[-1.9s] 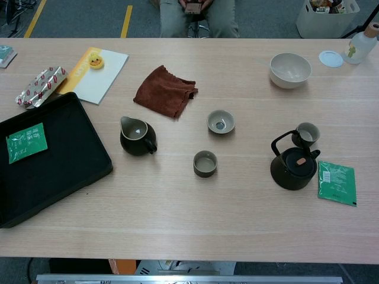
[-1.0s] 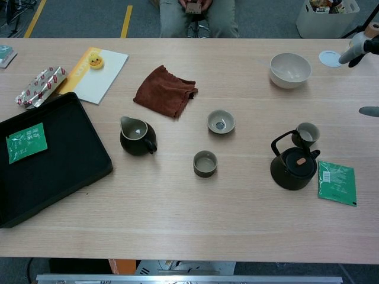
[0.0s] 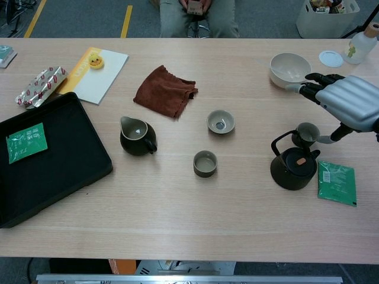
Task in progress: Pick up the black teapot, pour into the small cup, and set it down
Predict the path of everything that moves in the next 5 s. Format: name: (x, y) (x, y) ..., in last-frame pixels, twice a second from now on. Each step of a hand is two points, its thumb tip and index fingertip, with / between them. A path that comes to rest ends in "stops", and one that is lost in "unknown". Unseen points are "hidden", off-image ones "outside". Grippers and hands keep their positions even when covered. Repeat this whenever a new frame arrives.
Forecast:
black teapot: (294, 166) (293, 165) (287, 162) (284, 160) (284, 159) (284, 155) (285, 153) (285, 153) (284, 153) (287, 149) (292, 144)
small dark grey cup: (306, 135) (306, 135) (305, 135) (304, 135) (304, 135) (304, 135) hidden hidden hidden hidden (313, 127)
five-fingered robot hand: (316, 139)/(287, 88) (300, 137)/(272, 90) (278, 129)/(247, 84) (256, 122)/(225, 75) (257, 125)/(226, 80) (256, 132)/(226, 94) (255, 150)/(220, 104) (254, 164)/(214, 116) (267, 168)/(227, 122) (282, 164)/(244, 116) (302, 148)/(270, 93)

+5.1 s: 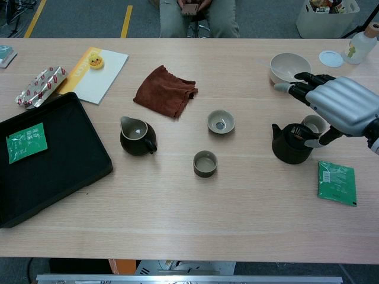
black teapot: (293, 143) (294, 141) (295, 140) (295, 140) (294, 140) (288, 142) (284, 142) stops
five-fingered robot hand: (306, 143)/(275, 87) (313, 132)/(291, 78) (317, 135)/(297, 93) (327, 141)/(307, 100) (351, 158)/(328, 118) (337, 157)/(312, 118) (330, 141)/(308, 101) (298, 131)/(286, 101) (280, 129)/(272, 103) (278, 133)/(270, 108) (281, 137)/(272, 113)

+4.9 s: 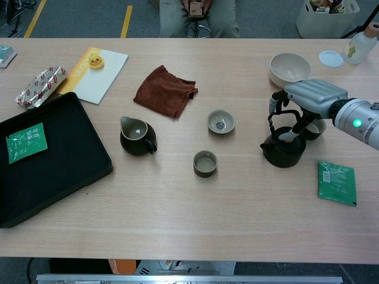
black teapot: (284, 144) (286, 148) (286, 152) (286, 152) (286, 152) (285, 151) (279, 148) (278, 147) (283, 145) (283, 138) (278, 123)
five-fingered robot hand: (280, 137)/(272, 112) (283, 138)/(275, 115) (287, 142)/(279, 119) (290, 148)/(284, 125) (290, 153)/(287, 128) (287, 156)/(288, 130) (281, 154)/(287, 131) (273, 150)/(288, 130) (266, 127)/(292, 128) (269, 110)/(293, 120) (274, 93)/(292, 103)

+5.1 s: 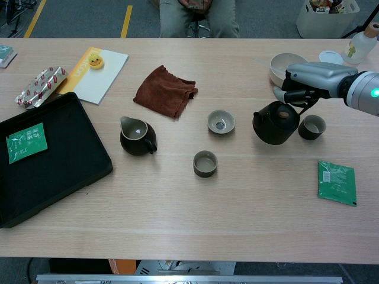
black teapot: (277, 120) (277, 111) (269, 99) (259, 93) (266, 89) (280, 86) (309, 85) (341, 89) (357, 98) (357, 101) (355, 99)
five-fingered robot hand: (275, 89)/(291, 99) (272, 77)/(284, 85) (260, 63)/(273, 71) (247, 61)/(261, 66) (249, 65)/(263, 65) (264, 62)/(279, 62) (294, 59)/(310, 60) (329, 63)/(344, 64) (345, 74)/(359, 73) (342, 82)/(356, 79) (337, 84)/(351, 79)

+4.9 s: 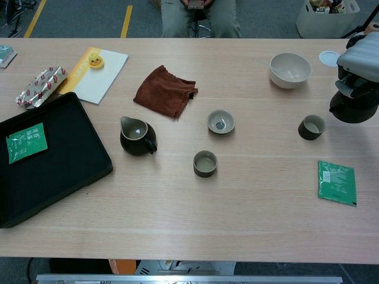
black teapot: (355, 100) (354, 97) (353, 94) (350, 91) (348, 88) (347, 89) (347, 90) (343, 93) (326, 91) (287, 121) (278, 133)
five-fingered robot hand: (338, 83)/(352, 79) (335, 85)/(348, 80) (331, 86)/(345, 80) (327, 86)/(341, 79) (324, 85)/(338, 78) (323, 86)/(338, 79) (323, 88)/(338, 80) (322, 86)/(336, 80) (309, 75)/(323, 73) (273, 101)/(287, 98) (263, 119)/(276, 115)

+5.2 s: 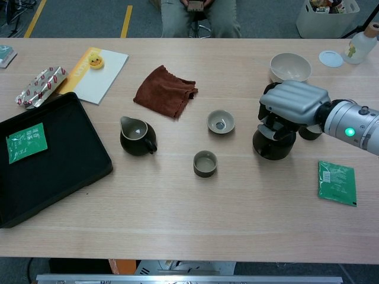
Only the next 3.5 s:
black teapot: (274, 138) (273, 143) stops
five-fingered robot hand: (259, 127)/(272, 121) (258, 135)/(271, 129) (258, 138)/(268, 131) (258, 139)/(260, 125) (261, 140)/(249, 112) (310, 94)/(297, 66) outside outside

